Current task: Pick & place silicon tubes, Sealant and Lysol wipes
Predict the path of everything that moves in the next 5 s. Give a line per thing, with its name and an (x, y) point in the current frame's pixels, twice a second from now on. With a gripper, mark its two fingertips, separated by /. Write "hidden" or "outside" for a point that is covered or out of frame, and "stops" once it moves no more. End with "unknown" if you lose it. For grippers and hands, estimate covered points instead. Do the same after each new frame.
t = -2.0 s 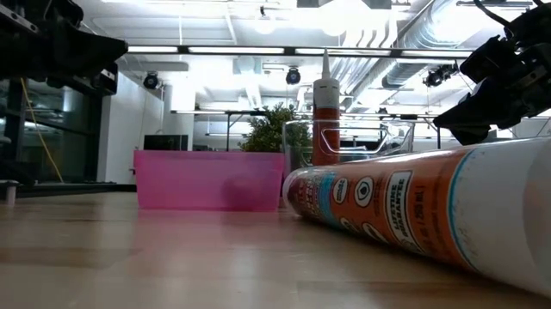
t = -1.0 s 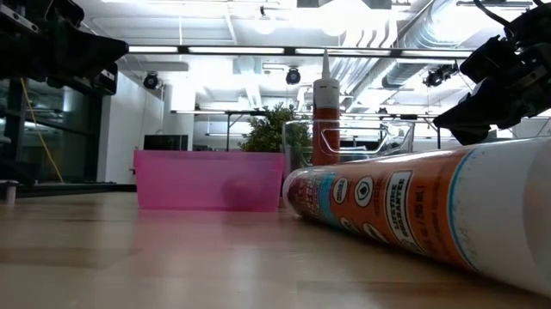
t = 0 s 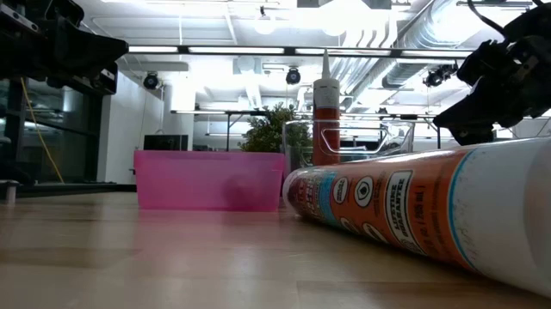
orange and white sealant tube: (422, 206) (422, 206) (422, 206) (422, 206) (422, 206) (422, 206) (422, 206) (422, 206) (423, 205) (435, 199) (440, 167)
robot's right gripper: (434, 124)/(434, 124) (447, 107)/(447, 107) (475, 84)/(475, 84) (489, 85)/(489, 85) (426, 105)/(427, 105) (337, 114)/(381, 133) (305, 164)/(367, 179) (298, 211)/(359, 217) (308, 238)/(356, 240) (317, 236)/(366, 240) (324, 191)/(381, 206)

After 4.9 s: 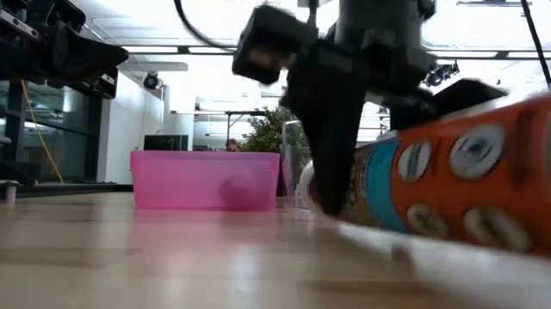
orange and white sealant tube: (461, 180) (356, 116) (282, 58) (328, 41) (353, 81) (363, 120) (367, 128) (362, 133) (363, 132) (365, 129) (365, 128)
robot's right gripper: (338, 214)/(398, 226) (255, 93)/(296, 118) (255, 21)/(282, 38) (307, 13)/(328, 18) (334, 59)/(354, 63) (344, 100)/(363, 102) (348, 107)/(368, 109) (344, 113)/(364, 115) (338, 116)/(361, 118) (337, 120)/(359, 122) (339, 126)/(360, 127)

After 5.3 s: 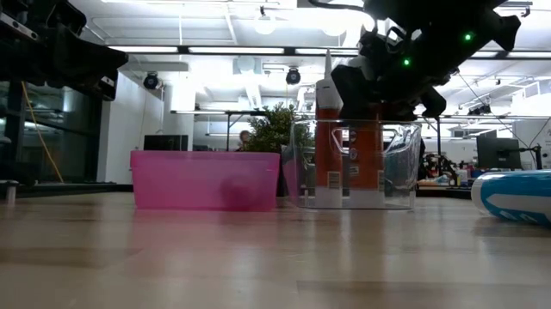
orange and white sealant tube: hidden hidden hidden hidden hidden hidden hidden hidden (534, 170) (513, 140) (479, 90)
robot's right gripper: (338, 128)/(363, 129) (349, 112)/(375, 116) (451, 112)/(481, 134) (517, 143)/outside (524, 174)/outside (533, 197)/outside (535, 218)/outside (541, 222)/outside (535, 212)/outside (473, 156)/(498, 165) (427, 80)/(443, 86)

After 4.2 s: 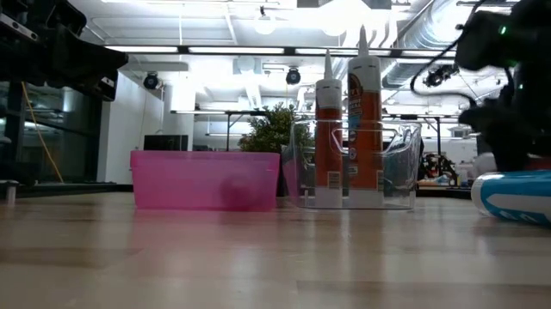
orange and white sealant tube: (534, 170) (499, 120) (465, 70) (434, 27) (418, 15) (402, 2) (403, 2) (403, 2) (385, 2) (339, 3) (305, 4)
robot's left gripper: (122, 58)/(122, 58) (122, 58)/(122, 58) (122, 58)/(122, 58) (122, 58)/(122, 58) (122, 58)/(122, 58) (122, 58)/(122, 58) (119, 54)/(119, 54) (137, 60)/(137, 60) (147, 50)/(137, 29) (174, 8)/outside outside
robot's right gripper: (510, 190)/(539, 194) (455, 129)/(476, 137) (418, 54)/(433, 59) (396, 6)/(408, 17) outside outside outside outside outside outside outside

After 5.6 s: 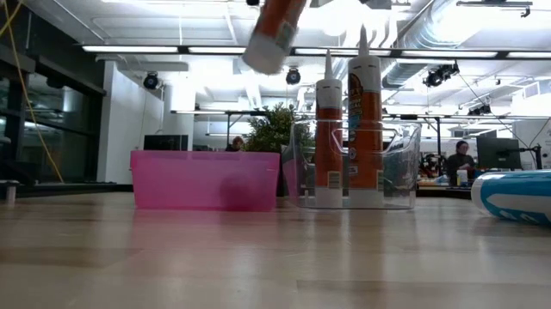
orange and white sealant tube: (283, 7) (281, 5) (278, 3) (281, 3) (283, 2) (293, 4) (306, 8) (317, 11) (320, 14) (329, 8) (332, 9)
robot's right gripper: outside outside outside outside outside outside outside outside/(300, 2) outside/(308, 10) outside outside/(356, 10)

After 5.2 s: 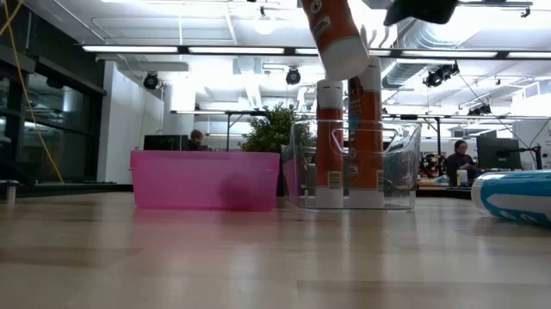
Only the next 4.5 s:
orange and white sealant tube: (328, 11) (316, 56) (307, 97) (311, 119) (315, 126) (317, 130) stops
robot's left gripper: outside (309, 11)/outside (307, 63)/(313, 52) (312, 78)/(316, 69) (316, 83)/(321, 74) (313, 84)/(323, 73) (308, 86)/(318, 73) (266, 68)/(270, 51) (215, 39)/(212, 11) (171, 50)/(163, 14)
robot's right gripper: outside/(385, 25) outside/(461, 15) outside/(485, 12) outside/(483, 12) outside/(483, 12) outside/(486, 12) outside/(494, 13) outside/(507, 26) (508, 11)/(523, 38) (545, 42)/outside

